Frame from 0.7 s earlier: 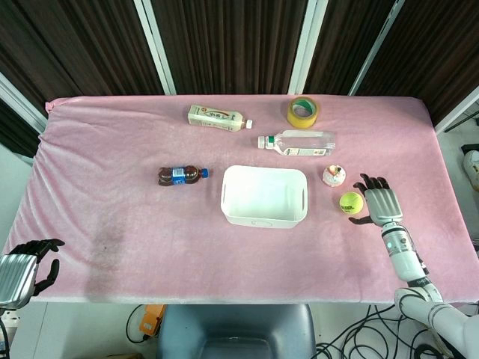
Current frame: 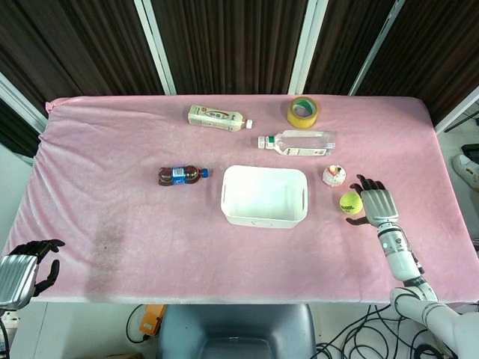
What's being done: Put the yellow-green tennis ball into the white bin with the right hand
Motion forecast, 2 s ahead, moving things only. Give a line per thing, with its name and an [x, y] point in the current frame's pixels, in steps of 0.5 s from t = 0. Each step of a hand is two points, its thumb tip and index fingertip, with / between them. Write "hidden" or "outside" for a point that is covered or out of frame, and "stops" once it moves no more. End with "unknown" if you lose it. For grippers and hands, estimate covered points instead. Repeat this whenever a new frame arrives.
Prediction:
yellow-green tennis ball: [351, 203] [351, 193] [325, 190] [293, 188] [290, 197]
right robot hand: [346, 219]/[350, 186] [347, 205]/[351, 180] [321, 202]/[324, 176] [288, 201]/[289, 174] [301, 216]/[305, 166]

